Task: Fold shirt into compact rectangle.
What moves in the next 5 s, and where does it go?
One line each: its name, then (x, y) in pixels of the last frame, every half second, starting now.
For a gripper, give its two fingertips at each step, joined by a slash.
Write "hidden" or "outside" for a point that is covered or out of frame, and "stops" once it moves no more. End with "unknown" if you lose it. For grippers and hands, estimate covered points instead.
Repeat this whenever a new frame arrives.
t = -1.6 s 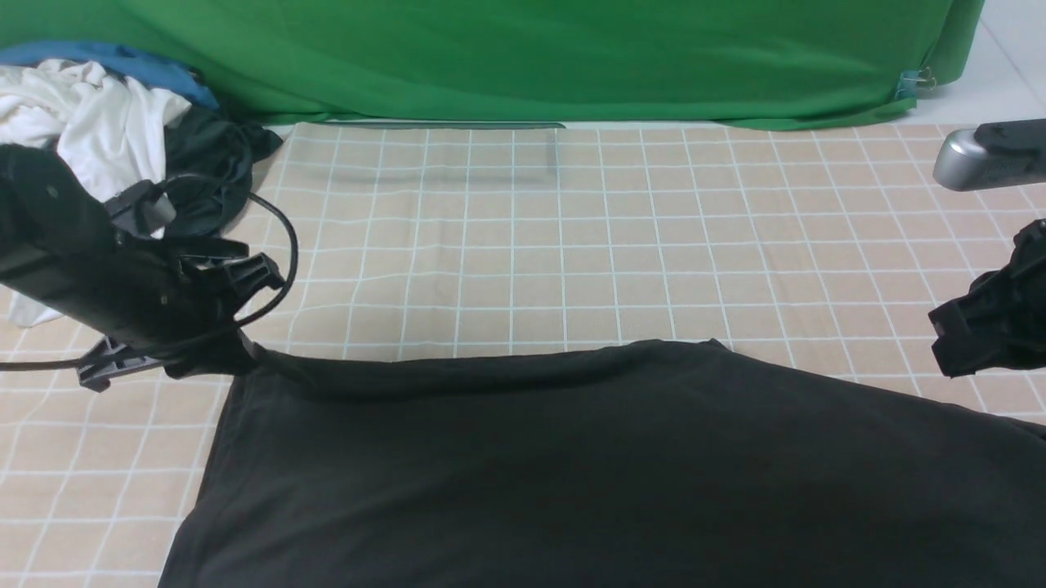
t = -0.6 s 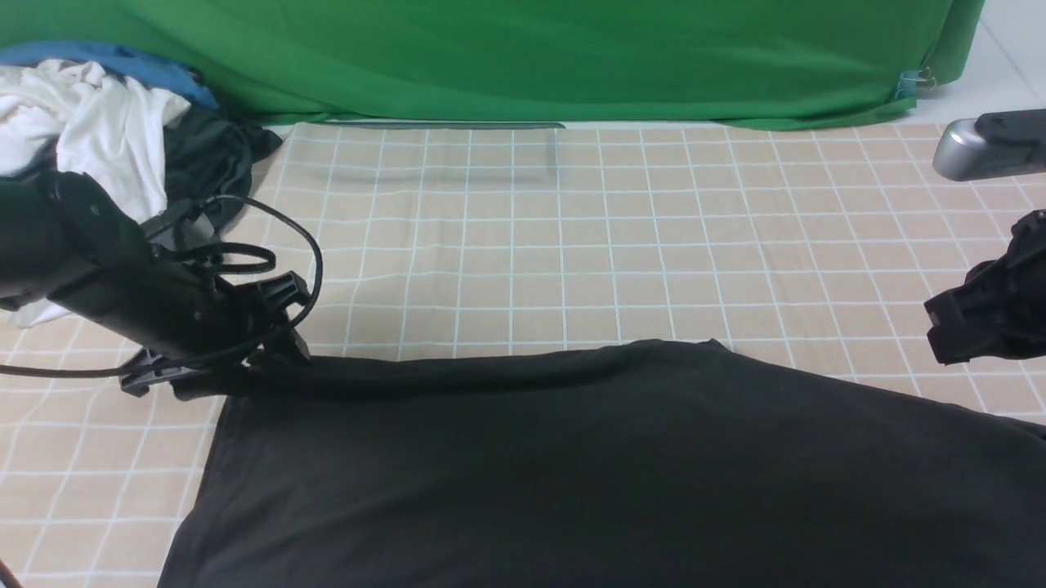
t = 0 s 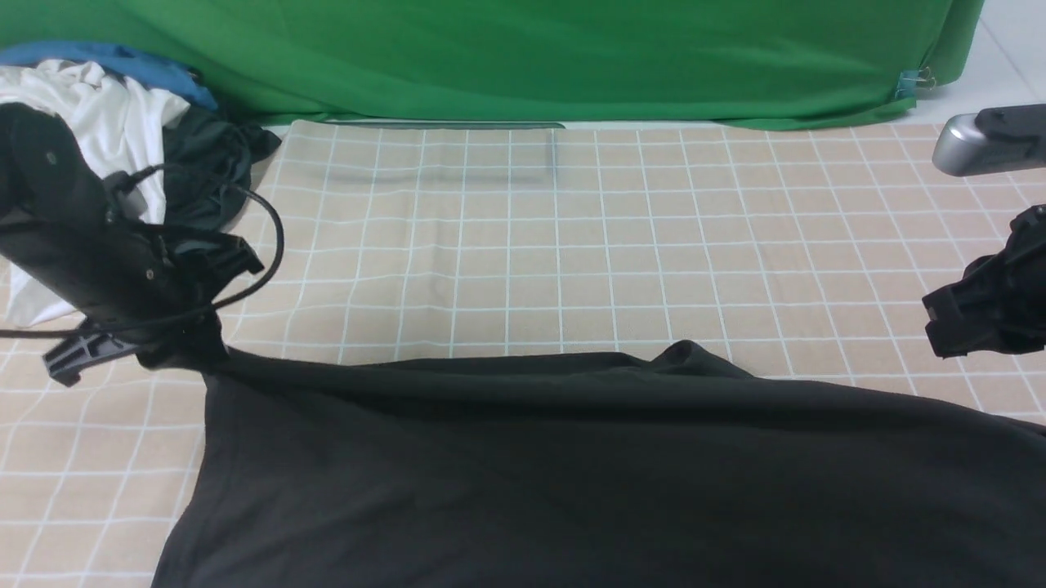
robot's left gripper: (215, 358)/(219, 356) (219, 342)/(234, 333) (278, 303)/(285, 300) (418, 508)/(419, 508) (425, 480)/(427, 479) (425, 472)/(427, 472) (424, 472)/(426, 472) (417, 474)/(419, 474) (419, 455)/(421, 455) stops
robot's right gripper: (935, 337)/(947, 335) (934, 327)/(969, 317) (895, 350)/(916, 346) (927, 429)/(933, 428) (905, 445)/(954, 433) (871, 424)/(903, 412) (898, 369)/(902, 367) (873, 328)/(896, 316) (937, 362)/(942, 360) (987, 412)/(993, 411) outside

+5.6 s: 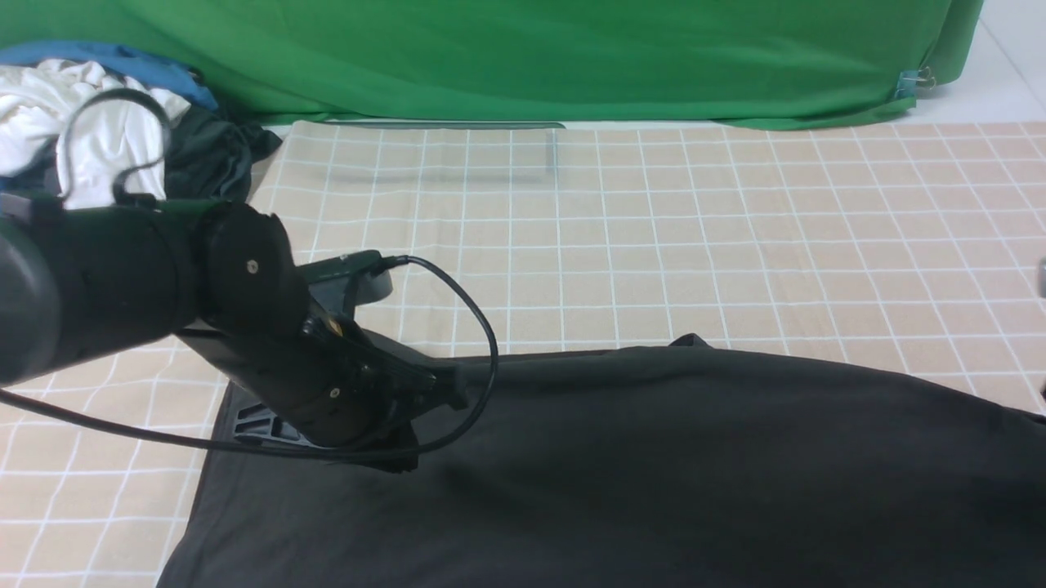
dark gray shirt: (600, 474) (600, 474) (618, 469) (658, 452) (597, 453) (529, 456) (509, 461) (492, 465) stops
robot's left gripper: (408, 458)/(410, 457) (381, 410)/(383, 410) (348, 397)/(350, 396) (315, 397)/(317, 397) (285, 382)/(287, 382) (178, 379)/(181, 379) (168, 393)/(170, 393) (162, 400)/(164, 399) (146, 407)/(149, 407) (244, 459)/(247, 459) (309, 500)/(310, 500)
robot's right gripper: outside outside outside outside (795, 265)/(808, 264) (446, 381)/(460, 379) (298, 451)/(313, 447) (255, 436)/(312, 420) (631, 234)/(635, 232) (774, 333)/(783, 330) (713, 318)/(754, 304)

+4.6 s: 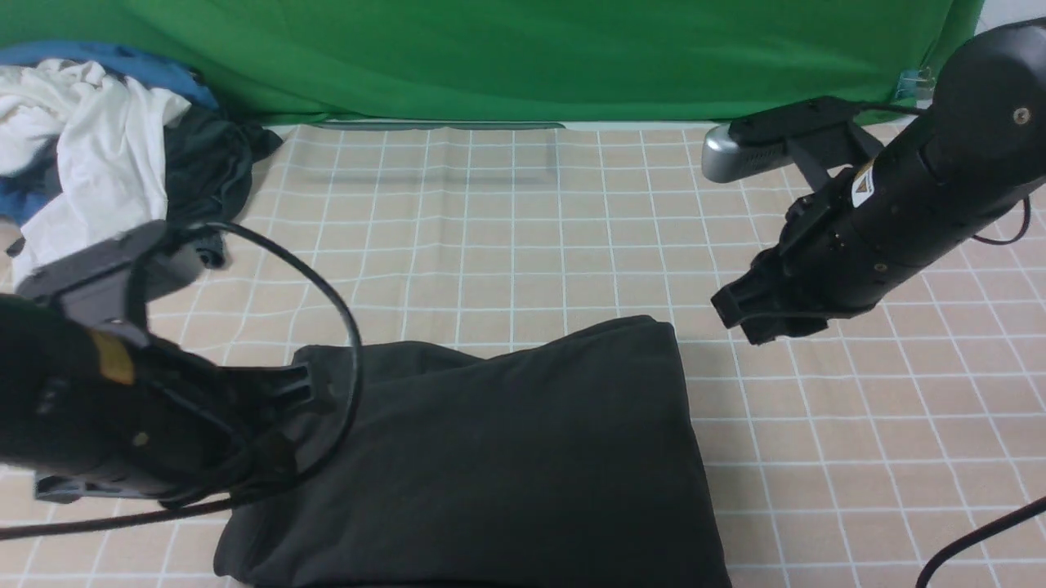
dark gray shirt: (490, 464) (490, 464) (490, 464) (489, 466) (563, 418) (573, 413) stops
robot's left gripper: (276, 463)/(278, 462) (302, 504)/(304, 503) (260, 515)/(262, 514) (225, 449)/(227, 448) (157, 447)/(159, 446) (152, 467)/(154, 466) (59, 519)/(61, 518) outside outside outside outside
robot's right gripper: (746, 328)/(768, 320) (710, 319)/(753, 304) (640, 354)/(704, 337) (631, 345)/(656, 338) (708, 266)/(721, 265) (765, 242)/(799, 235) outside outside outside outside outside

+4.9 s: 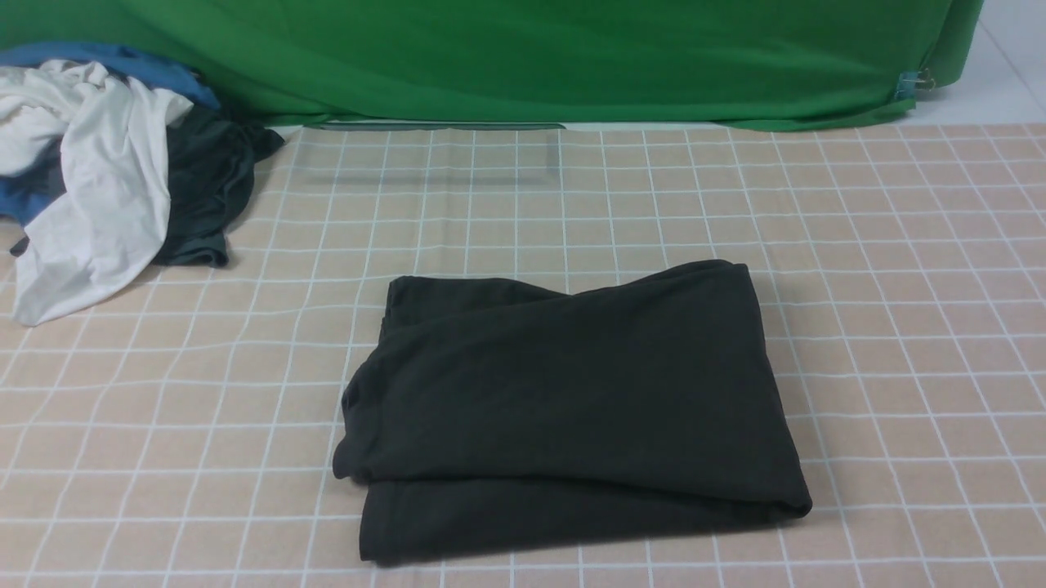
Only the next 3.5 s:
robot's left gripper: outside (56, 505)/(58, 505) stops

